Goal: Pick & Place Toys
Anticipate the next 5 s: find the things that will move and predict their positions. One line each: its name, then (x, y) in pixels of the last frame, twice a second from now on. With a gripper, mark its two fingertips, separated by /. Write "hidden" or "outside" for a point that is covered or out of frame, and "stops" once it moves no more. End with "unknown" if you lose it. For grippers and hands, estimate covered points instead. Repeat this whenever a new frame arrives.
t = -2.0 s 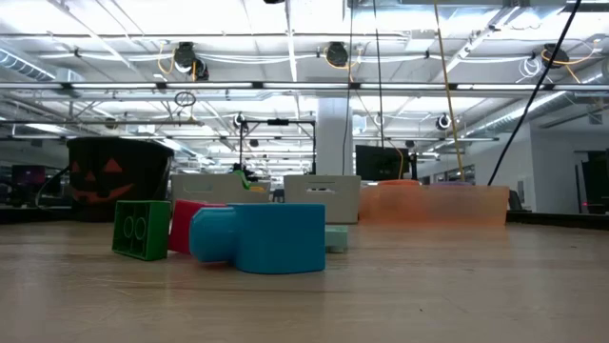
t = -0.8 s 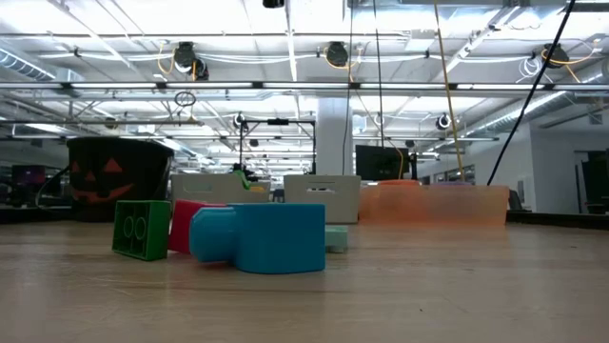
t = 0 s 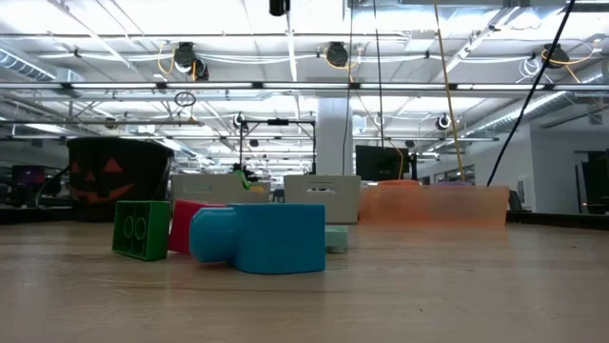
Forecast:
robot's left gripper: outside outside outside outside outside outside outside outside outside outside (257, 71)/(259, 75)
robot's right gripper: outside outside outside outside outside outside outside outside outside outside (363, 2)/(365, 23)

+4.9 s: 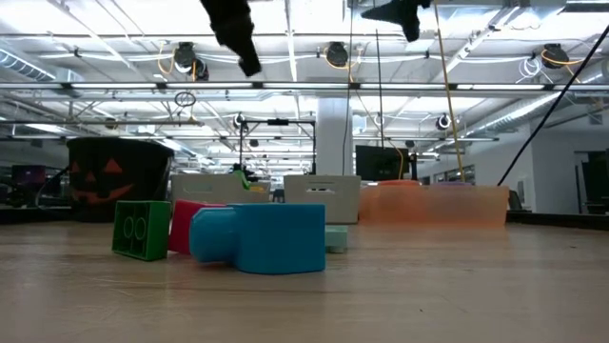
robot's left gripper: (258, 58)/(260, 62) (256, 123)/(257, 128) (254, 156)/(255, 162) (227, 165)/(229, 170) (232, 166)/(234, 171) (229, 165)/(232, 170) (221, 171)/(224, 176) (216, 183)/(218, 189) (216, 183)/(219, 190) (216, 184)/(219, 191) (216, 184)/(220, 196)
robot's right gripper: outside/(363, 16) (365, 14)/(369, 32) (368, 29)/(376, 44) (370, 32)/(378, 46) stops

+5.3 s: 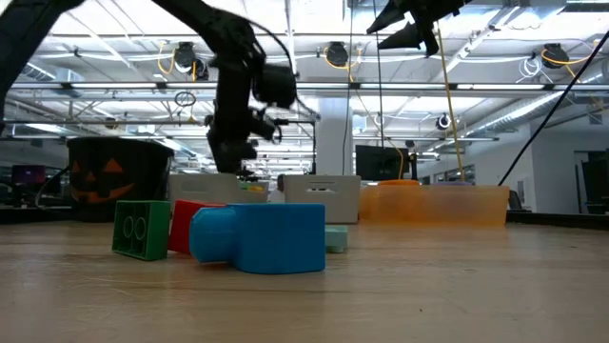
robot's left gripper: (218, 172)/(223, 184) (276, 48)/(288, 30) outside outside (194, 6)/outside (121, 63)/(65, 25) (142, 166)/(78, 154) (180, 176)/(130, 161) (167, 211)/(110, 204) (183, 214)/(130, 209) (162, 241)/(115, 241)
robot's right gripper: (371, 35)/(380, 49) (370, 34)/(380, 48) (366, 22)/(372, 40) (367, 18)/(366, 50) outside/(353, 7) outside/(300, 0) outside/(347, 11) outside/(370, 35) stops

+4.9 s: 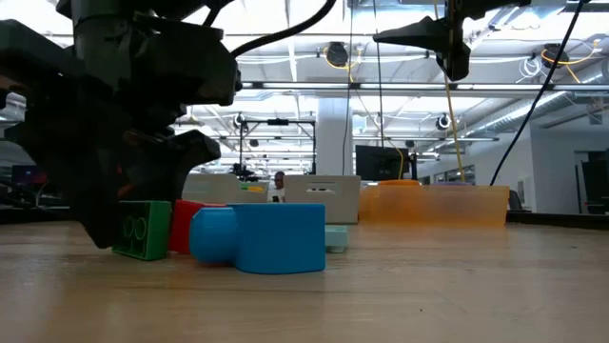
green toy brick: (142, 230) (156, 217) (193, 90) (238, 35) (254, 18) (262, 10) (269, 5) (270, 4) (270, 3) (270, 2) hidden
red toy block: (196, 229) (207, 223) stops
robot's left gripper: (164, 241)/(110, 241) (147, 232)/(131, 230) (187, 118)/(180, 114) (232, 61)/(231, 57) (250, 31)/(249, 26) (266, 29)/(264, 24) (274, 21)/(273, 13) (275, 17)/(273, 9) (273, 18)/(273, 9) (275, 20)/outside outside
robot's right gripper: outside/(370, 35) outside/(371, 35) outside/(367, 21) outside outside outside outside outside outside outside outside

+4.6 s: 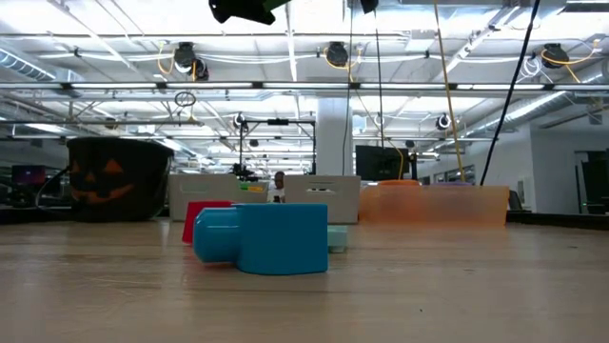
robot's left gripper: (274, 21)/outside outside (324, 1)/outside outside outside outside outside outside outside outside outside

